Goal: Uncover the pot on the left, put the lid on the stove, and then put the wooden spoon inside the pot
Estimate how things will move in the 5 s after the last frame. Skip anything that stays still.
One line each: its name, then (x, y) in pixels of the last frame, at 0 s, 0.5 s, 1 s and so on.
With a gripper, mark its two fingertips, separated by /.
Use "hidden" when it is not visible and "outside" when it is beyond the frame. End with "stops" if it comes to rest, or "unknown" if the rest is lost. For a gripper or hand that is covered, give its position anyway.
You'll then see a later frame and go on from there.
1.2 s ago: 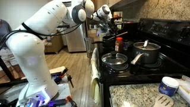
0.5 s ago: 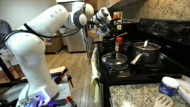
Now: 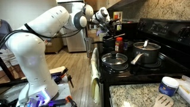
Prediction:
gripper: (115, 37)/(114, 38) (113, 36)/(110, 38) (114, 31)/(109, 32) (115, 27)/(110, 29) (115, 28)/(110, 30) (116, 26)/(111, 30) (116, 28)/(111, 32) (117, 28)/(110, 31) (116, 27)/(109, 30) stops

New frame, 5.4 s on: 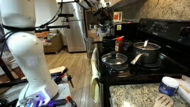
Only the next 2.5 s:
gripper: (112, 25)/(106, 28) (104, 30)/(100, 31) (101, 27)/(96, 28) (102, 24)/(97, 25) (97, 22)/(93, 22) (95, 20)/(91, 19)

